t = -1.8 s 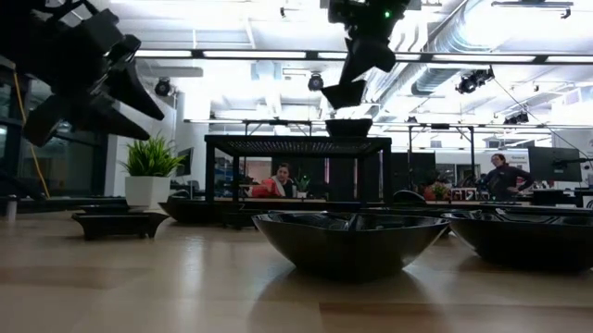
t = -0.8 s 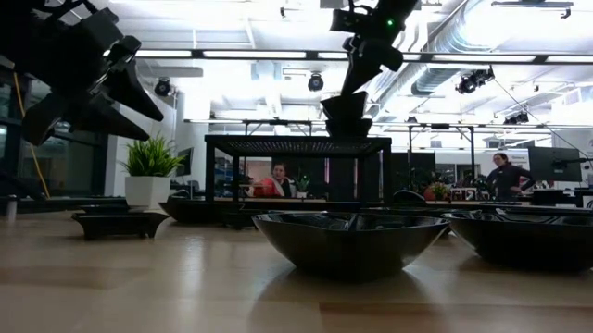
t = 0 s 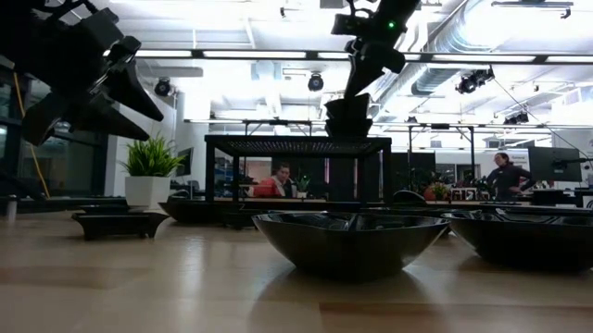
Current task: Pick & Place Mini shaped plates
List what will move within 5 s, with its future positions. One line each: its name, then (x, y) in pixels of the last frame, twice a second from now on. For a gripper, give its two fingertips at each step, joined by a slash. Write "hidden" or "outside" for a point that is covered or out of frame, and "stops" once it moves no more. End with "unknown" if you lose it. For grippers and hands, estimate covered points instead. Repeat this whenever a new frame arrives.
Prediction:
black square mini bowl: (347, 108) (347, 115) (348, 122) stops
robot's left gripper: (162, 115)/(149, 133) (162, 115)/(149, 133) (162, 115)/(149, 133) (161, 116)/(149, 133) (160, 118)/(146, 136) (156, 121)/(142, 136) (143, 112)/(128, 123) (140, 119)/(124, 131) stops
robot's right gripper: (345, 99)/(345, 99) (347, 100)/(346, 100) (348, 98)/(346, 96) (373, 76)/(371, 77) (434, 95)/(432, 97) (495, 109)/(490, 111) outside outside outside outside/(590, 207) outside/(590, 225)

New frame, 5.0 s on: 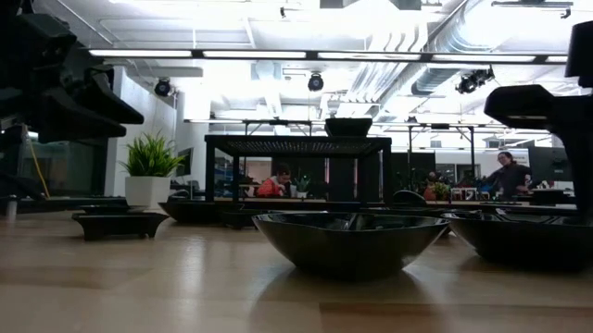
small black dish: (560, 223) (547, 212) (534, 202) (522, 191) (443, 157) (364, 122) (284, 87) (280, 93) (287, 111) (296, 126) (298, 130)
robot's right gripper: outside/(590, 225) outside outside (556, 164)/(555, 164) (441, 86)/(441, 86) (312, 61)/(312, 61) (286, 78)/(286, 78) (277, 82)/(277, 82) (281, 103)/(281, 103) (291, 121)/(291, 121) (291, 127)/(291, 127)

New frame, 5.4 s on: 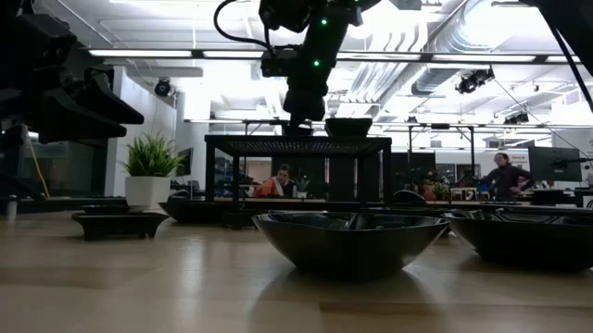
robot's right gripper: (292, 128)/(292, 128) (293, 129)/(293, 129) (292, 131)/(292, 129) (291, 127)/(292, 121) (292, 83)/(294, 78) (306, 43)/(306, 44) (305, 91)/(306, 91) (324, 167)/(324, 163) (331, 185)/(334, 179) (333, 209)/(337, 200) (345, 220)/(351, 208)

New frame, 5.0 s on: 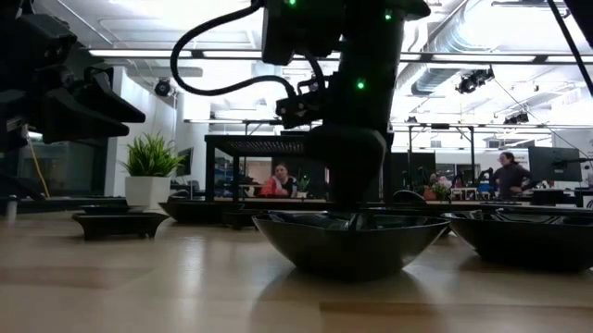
small black dish: (339, 224) (339, 224) (339, 224) (339, 224) (341, 220) (345, 211) (319, 184) (284, 126) (277, 106) (282, 106) (287, 111)
robot's right gripper: (345, 220)/(351, 208) (348, 230)/(350, 219) (345, 228)/(346, 219) (345, 226)/(346, 221) (343, 224)/(343, 223) (341, 212)/(341, 212) (319, 187)/(319, 186) (275, 115)/(275, 115) (272, 102)/(272, 101) (284, 108)/(284, 107) (293, 109)/(293, 109)

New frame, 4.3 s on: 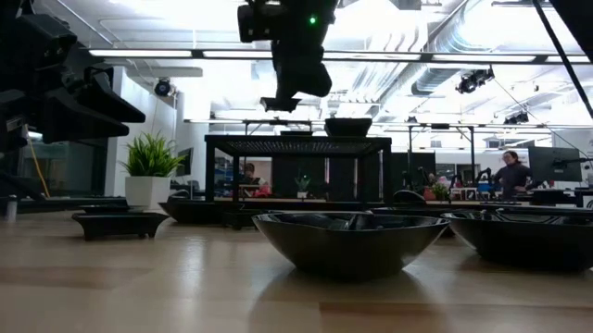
small black dish: (280, 105) (285, 109) (290, 113) (295, 117) (293, 119) (294, 121) (296, 123) (296, 129) (296, 134) stops
robot's right gripper: (279, 104)/(279, 104) (289, 110)/(289, 110) (298, 112)/(298, 112) (290, 115)/(290, 115) (290, 118)/(290, 117) (289, 119)/(290, 119) (293, 123)/(293, 123) (293, 123)/(293, 122) (292, 123)/(292, 120) (272, 109)/(273, 107) (251, 100)/(251, 99)

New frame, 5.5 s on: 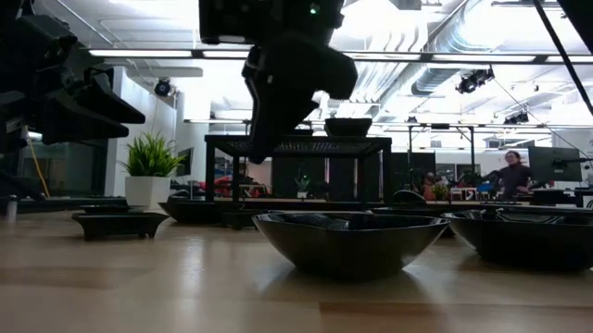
black footed mini plate: (248, 219) (248, 219) (248, 219) (248, 219) (248, 219) (248, 219) (248, 219) (249, 218) (250, 217) (257, 203) (271, 170)
robot's right gripper: (254, 162)/(252, 159) (255, 195)/(252, 190) (258, 214)/(254, 204) (262, 220)/(254, 207) (259, 220)/(253, 209) (260, 221)/(254, 213) (259, 220)/(256, 217) (259, 219)/(258, 218) (259, 216)/(259, 216) (269, 199)/(269, 199) (284, 178)/(284, 178)

